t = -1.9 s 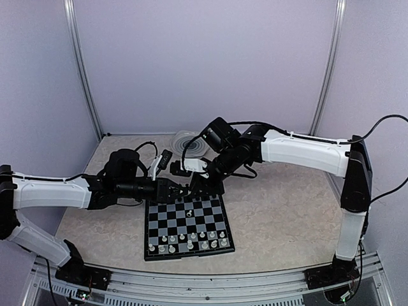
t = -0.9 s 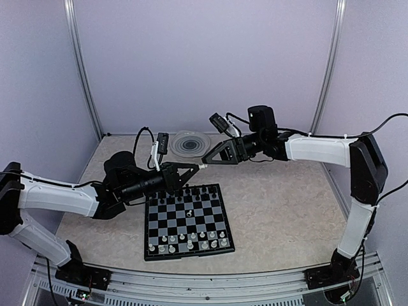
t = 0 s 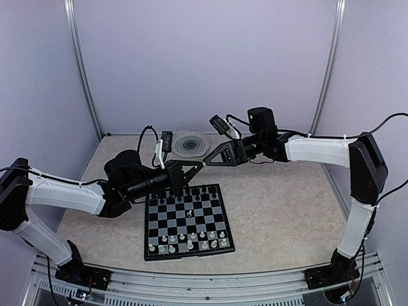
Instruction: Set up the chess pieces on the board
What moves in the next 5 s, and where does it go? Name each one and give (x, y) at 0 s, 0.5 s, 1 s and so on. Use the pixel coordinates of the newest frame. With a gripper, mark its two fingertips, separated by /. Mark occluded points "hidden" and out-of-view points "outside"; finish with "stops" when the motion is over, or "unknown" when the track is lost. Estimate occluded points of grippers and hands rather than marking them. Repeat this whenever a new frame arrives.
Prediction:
tall white chess piece: (203, 164) (203, 163) (202, 162) (194, 193) (186, 224) (182, 244) stops
robot's left gripper: (199, 164)/(201, 164) (199, 163)/(202, 164) (182, 150)/(193, 153) (119, 122)/(133, 122) (113, 128)/(127, 128) (114, 129)/(128, 129) (114, 130)/(128, 130) (116, 131)/(130, 131) (117, 132)/(131, 132) stops
robot's right gripper: (206, 162)/(205, 162) (206, 163)/(205, 163) (207, 161)/(207, 160) (181, 189)/(180, 186) (179, 236)/(178, 233) (185, 243)/(184, 241) (189, 243)/(187, 240) (189, 243)/(188, 240) (186, 244)/(185, 242) (185, 246)/(183, 242) (186, 248)/(182, 240)

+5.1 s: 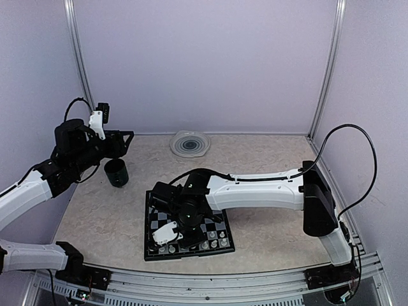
white pawn: hidden (189, 214) (189, 214) hidden hidden hidden hidden (206, 191) hidden hidden (208, 189)
robot's left gripper: (119, 133)/(132, 133) (143, 147)/(156, 152) (176, 183)/(189, 187) (185, 203)/(196, 207) (184, 210)/(193, 213) (185, 213)/(192, 216) (187, 213)/(191, 215) (199, 192)/(203, 195) (205, 192)/(208, 195) (206, 192)/(209, 195) (195, 185)/(206, 196)
robot's right gripper: (186, 248)/(182, 239) (204, 195)/(202, 184) (229, 183)/(230, 175) (230, 179)/(232, 171) (230, 179)/(232, 170) (230, 179)/(232, 170) (230, 178)/(233, 169) (225, 158)/(227, 153) (212, 185)/(212, 183) (209, 190)/(209, 190) (210, 190)/(210, 189)

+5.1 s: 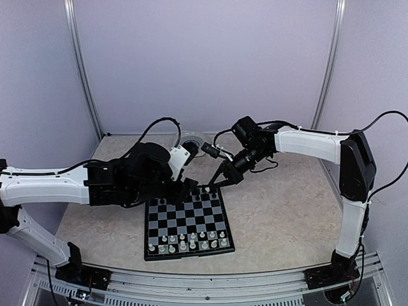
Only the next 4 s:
white pawn: (208, 189) (186, 190) hidden hidden hidden hidden hidden (155, 241) (155, 241)
robot's left gripper: (183, 172)/(197, 184) (114, 130)/(139, 134) (101, 136)/(126, 138) (101, 137)/(125, 138) (103, 138)/(127, 139) (105, 140)/(130, 142) (107, 141)/(131, 144) (111, 143)/(135, 147) (107, 131)/(134, 134)
robot's right gripper: (210, 187)/(210, 187) (178, 193)/(178, 191) (158, 236)/(158, 234) (156, 239)/(156, 237) (157, 241)/(156, 239) (155, 242)/(155, 238) (156, 243)/(155, 235) (175, 192)/(175, 180) (246, 150)/(251, 140)

